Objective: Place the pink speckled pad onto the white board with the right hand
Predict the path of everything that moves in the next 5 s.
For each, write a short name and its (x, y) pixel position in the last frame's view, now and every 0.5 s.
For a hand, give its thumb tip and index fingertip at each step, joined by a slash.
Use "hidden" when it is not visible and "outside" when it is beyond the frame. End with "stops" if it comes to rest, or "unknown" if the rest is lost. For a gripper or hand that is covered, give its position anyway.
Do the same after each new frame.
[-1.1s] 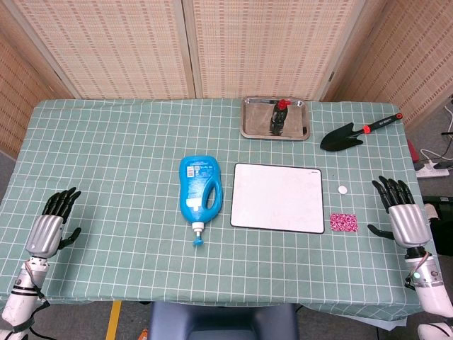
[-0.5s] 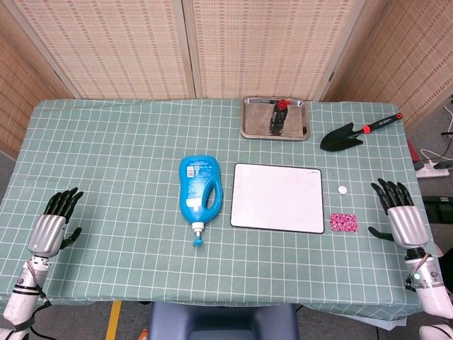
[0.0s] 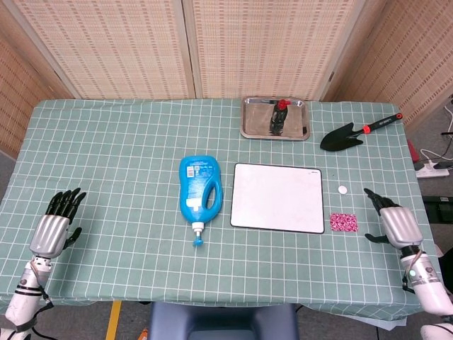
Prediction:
pink speckled pad: (343, 222) (343, 222) (343, 222) (343, 222) (343, 222) (344, 222) (343, 222) (329, 216) (298, 202) (279, 198) (279, 200)
right robot hand: (366, 235)/(365, 189) (360, 234)/(357, 206) (351, 237)/(346, 208) (348, 237)/(343, 210) (347, 235)/(343, 210) (346, 233)/(343, 212) (346, 232)/(343, 213) (332, 226)/(329, 206) (302, 212)/(298, 193) (283, 208)/(280, 189) (295, 205)/(291, 178)

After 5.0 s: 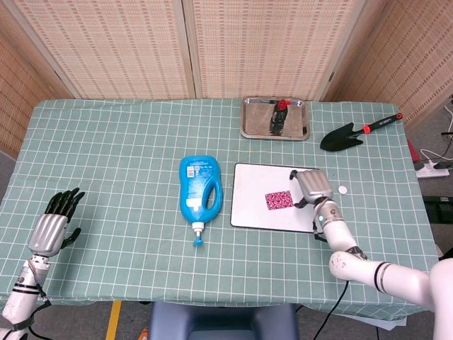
small white disc: (343, 190) (343, 190) (343, 190) (343, 190) (343, 190) (343, 190) (343, 189) (320, 188) (286, 198) stops
right robot hand: (295, 205)/(291, 178) (348, 197)/(350, 180) (343, 198)/(345, 183) (343, 195)/(345, 183) (342, 195)/(344, 184) (341, 195)/(343, 184) (340, 195)/(342, 184) (319, 194)/(319, 183) (287, 204)/(284, 192) stops

